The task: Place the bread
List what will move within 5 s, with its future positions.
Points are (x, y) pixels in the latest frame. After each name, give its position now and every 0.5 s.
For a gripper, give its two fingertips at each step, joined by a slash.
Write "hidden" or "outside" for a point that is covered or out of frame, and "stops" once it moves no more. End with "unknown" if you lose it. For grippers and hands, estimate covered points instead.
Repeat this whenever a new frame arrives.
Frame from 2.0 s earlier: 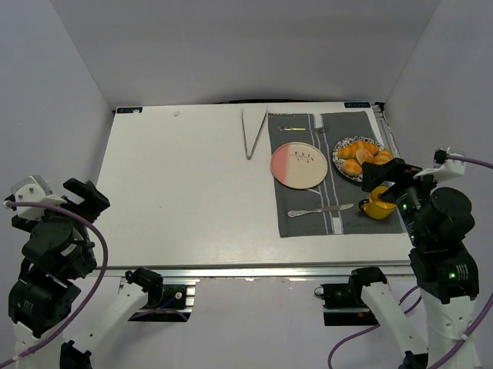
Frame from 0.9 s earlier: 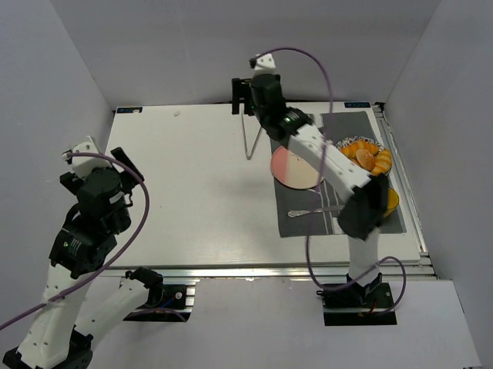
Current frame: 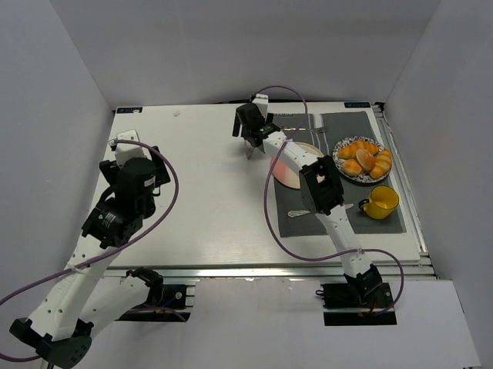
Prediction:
metal tongs: (253, 134) (253, 134) (253, 134) (255, 131) (270, 115) (338, 115) (364, 133) (369, 146) (370, 154) (370, 155) (364, 150)
robot's right gripper: (241, 129)/(261, 132) (243, 135)/(262, 138) (244, 137)/(261, 139) (247, 137)/(257, 138) (259, 107)/(270, 108) (329, 110)/(342, 113) (360, 136)/(373, 140) (360, 152)/(372, 156) (362, 162)/(375, 166) (362, 166)/(372, 169) (369, 150)/(377, 153)

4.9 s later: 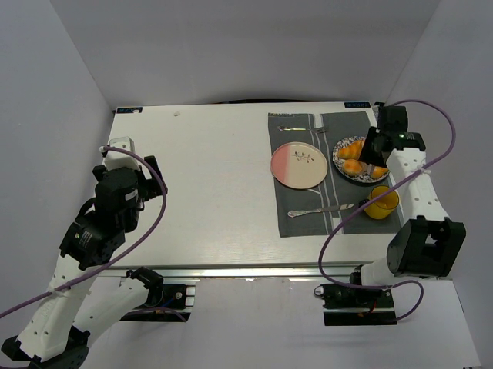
metal tongs: (371, 150) (335, 152) (316, 158) (313, 159) (310, 155) (341, 147) (355, 156) (357, 166) (359, 164) (336, 152) (306, 161)
oval bread roll: hidden (317, 145) (311, 154) (309, 157) (308, 160) (308, 160) (308, 160) (308, 160) (308, 160) (308, 160) hidden
round bread bun: (351, 168) (351, 168) (351, 168) hidden (351, 168) (351, 168) hidden hidden (355, 158) (327, 139) (299, 152)
robot's right gripper: (365, 160)/(374, 162) (341, 149)/(350, 151) (313, 164)/(321, 164) (310, 166)/(321, 166) (306, 161)/(320, 161) (327, 146)/(344, 149) (351, 168)/(366, 173) (349, 176)/(363, 181) (353, 176)/(361, 178) (332, 157)/(340, 158) (294, 170)/(300, 171)

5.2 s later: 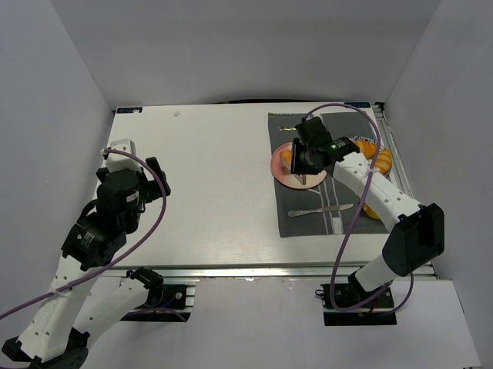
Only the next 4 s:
metal tongs: (297, 164) (296, 163) (296, 165) (294, 164) (292, 161) (274, 148) (252, 139) (249, 143) (248, 144)
robot's right gripper: (293, 170)/(300, 170) (293, 169)/(303, 169) (291, 171)/(302, 171) (290, 171)/(302, 171) (287, 164)/(300, 164) (265, 151)/(278, 152) (243, 144)/(254, 146) (243, 147)/(254, 148) (237, 141)/(257, 142)

